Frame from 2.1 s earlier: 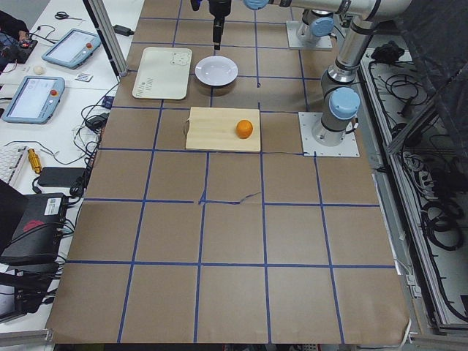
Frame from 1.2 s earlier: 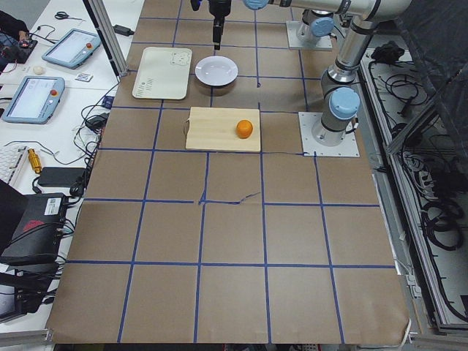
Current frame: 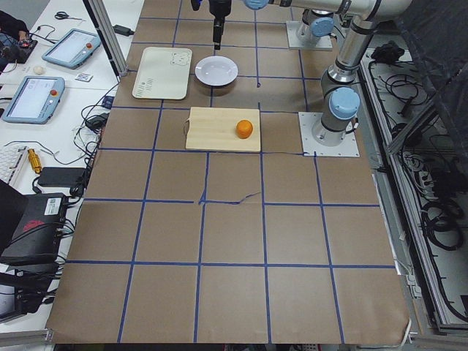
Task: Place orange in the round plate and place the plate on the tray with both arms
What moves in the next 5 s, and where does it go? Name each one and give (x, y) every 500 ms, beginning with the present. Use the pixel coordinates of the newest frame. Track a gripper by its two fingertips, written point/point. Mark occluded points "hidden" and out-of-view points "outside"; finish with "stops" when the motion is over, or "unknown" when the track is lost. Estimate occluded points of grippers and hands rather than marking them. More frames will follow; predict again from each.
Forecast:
orange: (244, 129) (244, 129) (244, 129) (244, 129) (244, 129) (244, 129) (240, 123) (226, 99) (213, 75) (212, 71) (214, 71)
robot's left gripper: (218, 50)/(221, 37) (221, 55)/(223, 42) (233, 90)/(233, 76) (246, 119)/(246, 105) (246, 130)/(247, 116) (245, 135)/(247, 122) (239, 131)/(241, 120) (219, 108)/(220, 96) (213, 80)/(212, 68) (219, 73)/(218, 61) (216, 72)/(216, 58)

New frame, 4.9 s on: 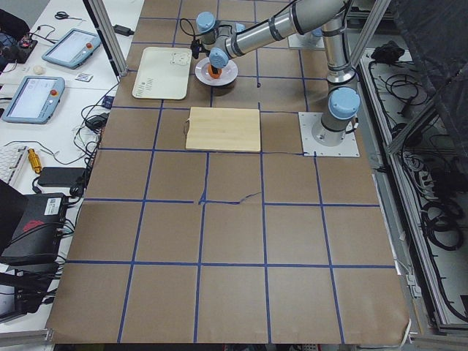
robot's left gripper: (218, 73)/(218, 59) (211, 64)/(211, 49) (223, 52)/(222, 39) (227, 49)/(228, 36) (221, 51)/(222, 36) stops
robot's right gripper: outside outside (215, 27)/(217, 26) (222, 46)/(222, 49) (221, 52)/(221, 55) (222, 56)/(222, 59) (222, 57)/(224, 62) (223, 57)/(225, 62) (223, 60)/(225, 63) (224, 61)/(224, 62) (222, 56)/(222, 56)

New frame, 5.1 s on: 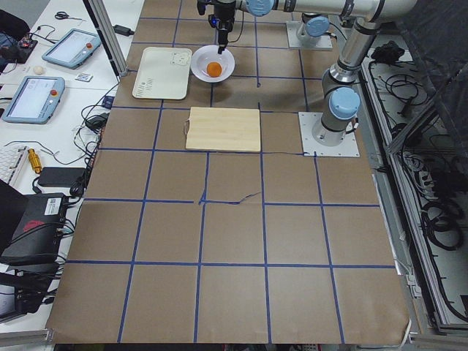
orange: (214, 69) (189, 55) (161, 49) (161, 57) (168, 67) (172, 73) stops
white round plate: (213, 64) (190, 50) (169, 50) (166, 56) (167, 62) (168, 67) stops
robot's right gripper: (221, 55)/(221, 55) (202, 41)/(203, 41) (178, 41)/(179, 42) (174, 47)/(175, 48) (175, 52)/(176, 52) (177, 55)/(178, 56) (175, 51)/(178, 55) (172, 37)/(177, 39) (183, 11)/(189, 7) outside outside

